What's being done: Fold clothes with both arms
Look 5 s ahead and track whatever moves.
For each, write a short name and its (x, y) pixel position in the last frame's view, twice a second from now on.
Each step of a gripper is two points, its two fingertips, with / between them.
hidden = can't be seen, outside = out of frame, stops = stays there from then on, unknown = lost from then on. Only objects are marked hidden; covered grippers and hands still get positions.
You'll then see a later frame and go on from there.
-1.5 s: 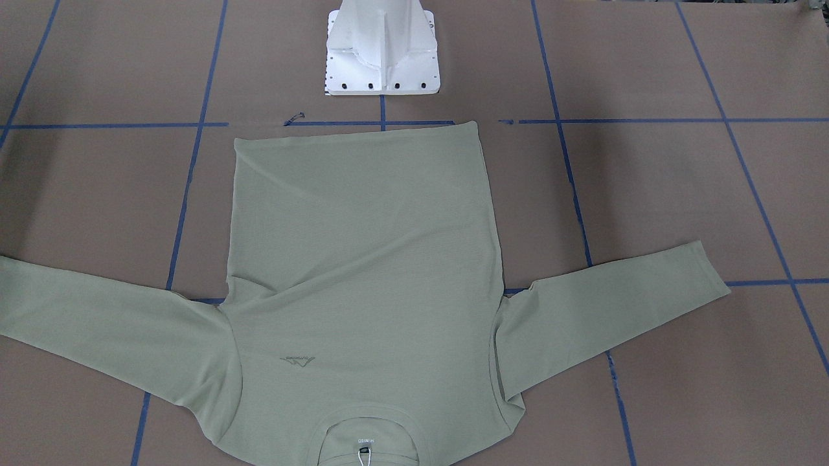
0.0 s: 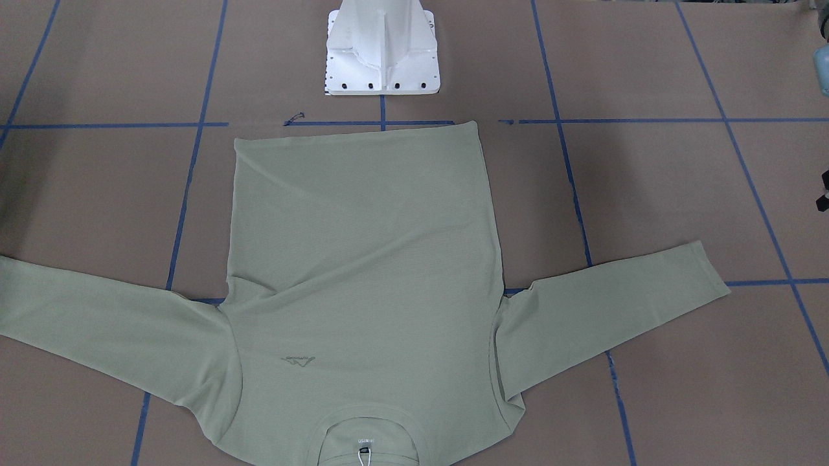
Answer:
green long-sleeved shirt: (359, 312) (359, 312) (359, 312) (359, 312) (359, 312) (359, 312) (359, 313) (361, 313) (375, 310) (390, 308) (396, 307)
robot's right gripper: outside outside outside (4, 271)/outside (3, 270)/outside outside outside outside (146, 324)/(143, 325) (342, 306)/(338, 307) (432, 287)/(429, 288)

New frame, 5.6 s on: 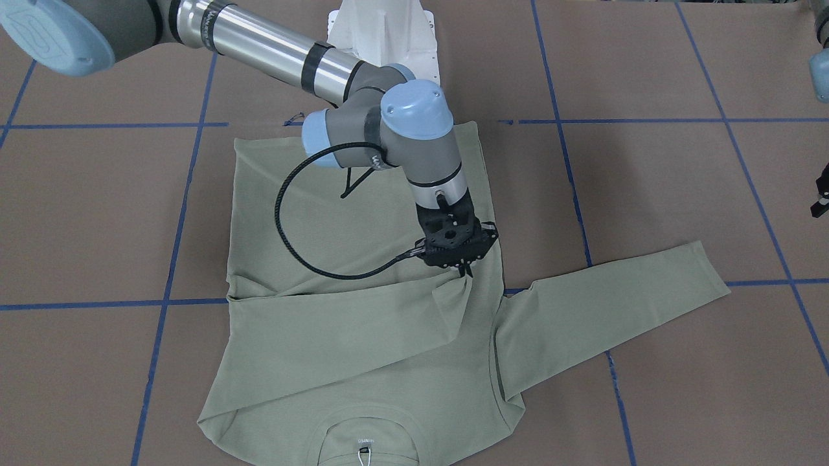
robot's left gripper: outside/(816, 217) outside/(816, 217) (826, 247)/(771, 234) (751, 251)/(705, 250) (736, 260)/(695, 268) (730, 265)/(690, 273) (723, 266)/(683, 273) (721, 265)/(682, 272) (717, 268)/(684, 273) stops
robot's right gripper: (501, 254)/(488, 258) (520, 239)/(473, 252) (459, 267)/(406, 273) (276, 288)/(218, 292) (108, 289)/(45, 296) (65, 274)/(2, 283) stops

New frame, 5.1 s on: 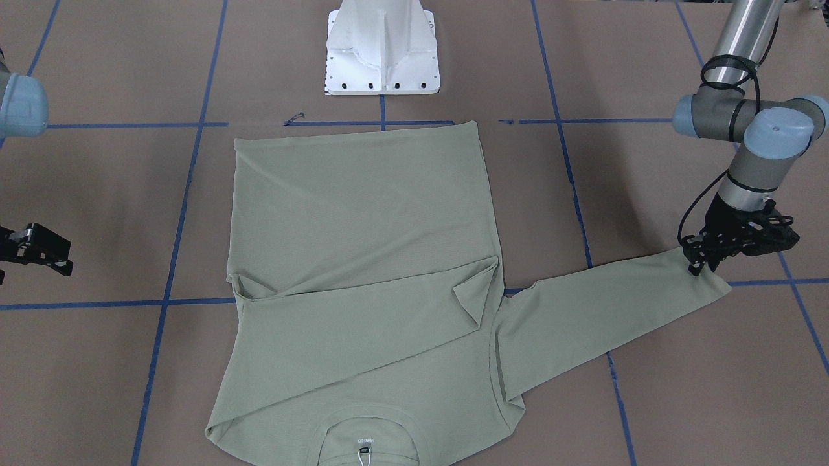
green long-sleeved shirt: (399, 307) (397, 307) (395, 308) (387, 308) (374, 307) (368, 306) stops
robot's left gripper: (710, 271)/(690, 274) (696, 273)/(693, 273) (686, 283)/(685, 284) (642, 316)/(640, 316) (537, 320)/(535, 321) (343, 274)/(341, 275) (297, 277)/(296, 278) (260, 249)/(257, 250) (280, 235)/(234, 235) (342, 253)/(293, 252) (428, 238)/(380, 232)
robot's right gripper: (68, 271)/(5, 281) (67, 271)/(5, 280) (59, 269)/outside (14, 258)/outside outside outside outside outside outside (39, 240)/outside (127, 196)/(79, 196)

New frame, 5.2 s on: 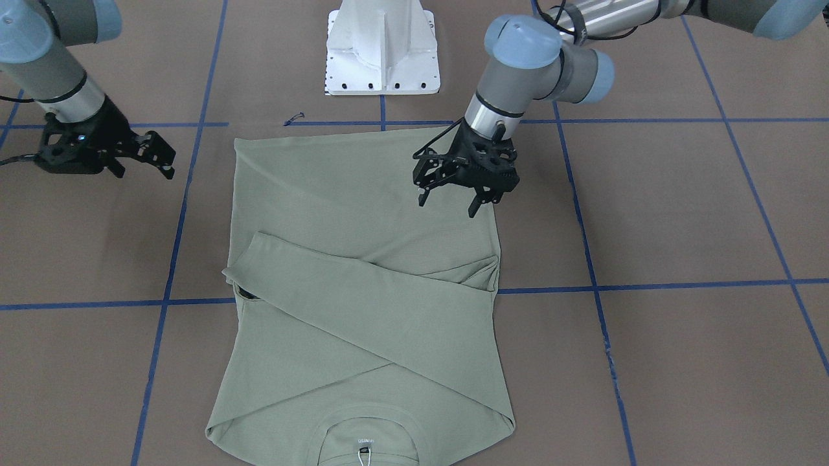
robot's left gripper: (467, 216)/(422, 205) (506, 197)/(462, 184) (510, 196)/(466, 184) (510, 196)/(465, 184) (510, 196)/(465, 183) (510, 195)/(466, 183) (510, 195)/(465, 183) (510, 191)/(468, 182) (493, 156)/(454, 155) (486, 127)/(449, 132) (488, 132)/(453, 138)
robot's right gripper: (175, 175)/(130, 175) (245, 151)/(202, 153) (254, 146)/(215, 149) (256, 149)/(221, 151) (256, 149)/(226, 151) (253, 149)/(236, 151) (248, 150)/(243, 150) (250, 144)/(249, 144) stops

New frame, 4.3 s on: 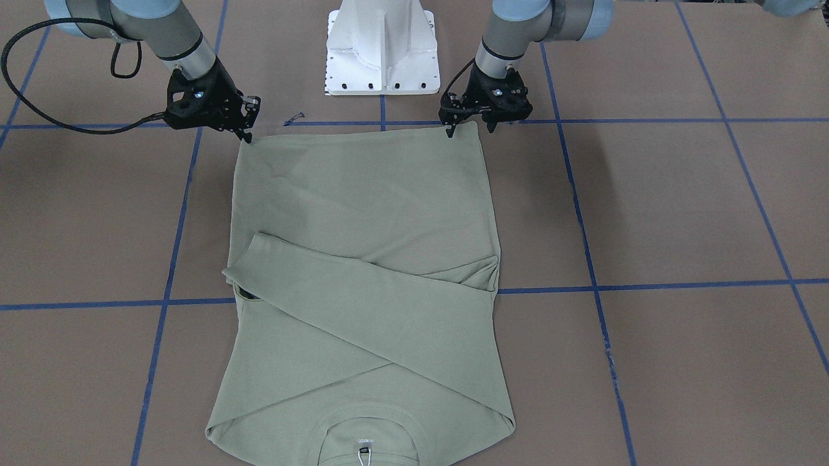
green long-sleeved shirt: (363, 306) (363, 306) (363, 306) (363, 306) (363, 305) (362, 302) (362, 298) (362, 285) (363, 256) (364, 226) (365, 251)
robot's left gripper: (488, 133)/(450, 137) (488, 130)/(452, 136) (487, 132)/(454, 139) (482, 130)/(455, 136) (479, 129)/(456, 134) (468, 132)/(466, 132) (470, 118)/(469, 119) (470, 78)/(468, 78) (473, 35)/(471, 35) (476, 60)/(475, 60) (489, 135)/(487, 135)
robot's right gripper: (249, 141)/(248, 141) (250, 141)/(249, 142) (249, 142)/(248, 142) (248, 143)/(247, 143) (247, 143)/(246, 143) (247, 143)/(246, 144) (238, 130)/(237, 130) (242, 75)/(241, 75) (243, 30)/(242, 30) (225, 84)/(224, 84) (240, 167)/(239, 167)

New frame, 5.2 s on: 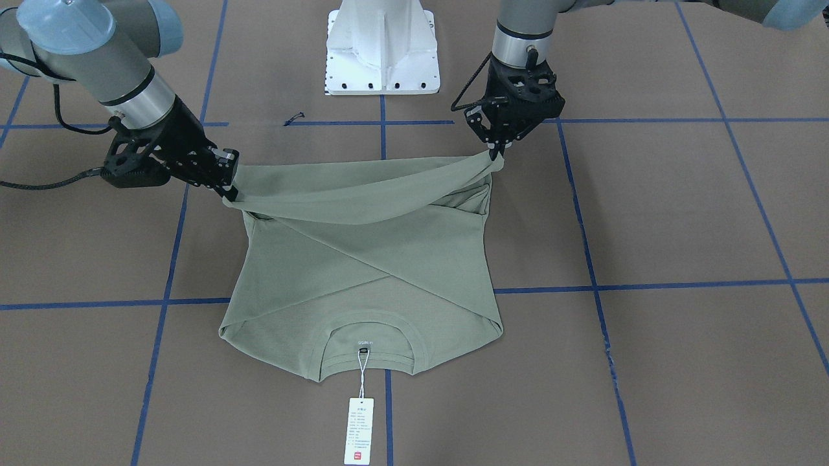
robot's left gripper: (495, 158)/(493, 158) (504, 200)/(502, 200) (516, 268)/(514, 269) (521, 302)/(518, 302) (522, 314)/(519, 314) (513, 319)/(511, 319) (524, 316)/(496, 320) (537, 307)/(488, 313) (538, 294)/(488, 298) stops
robot's right gripper: (234, 198)/(233, 198) (206, 263)/(205, 263) (211, 296)/(210, 296) (218, 304)/(217, 304) (221, 312)/(220, 312) (222, 315)/(221, 315) (228, 316)/(215, 314) (246, 279)/(206, 275) (262, 229)/(220, 225) (257, 212)/(217, 208) (257, 210)/(224, 207)

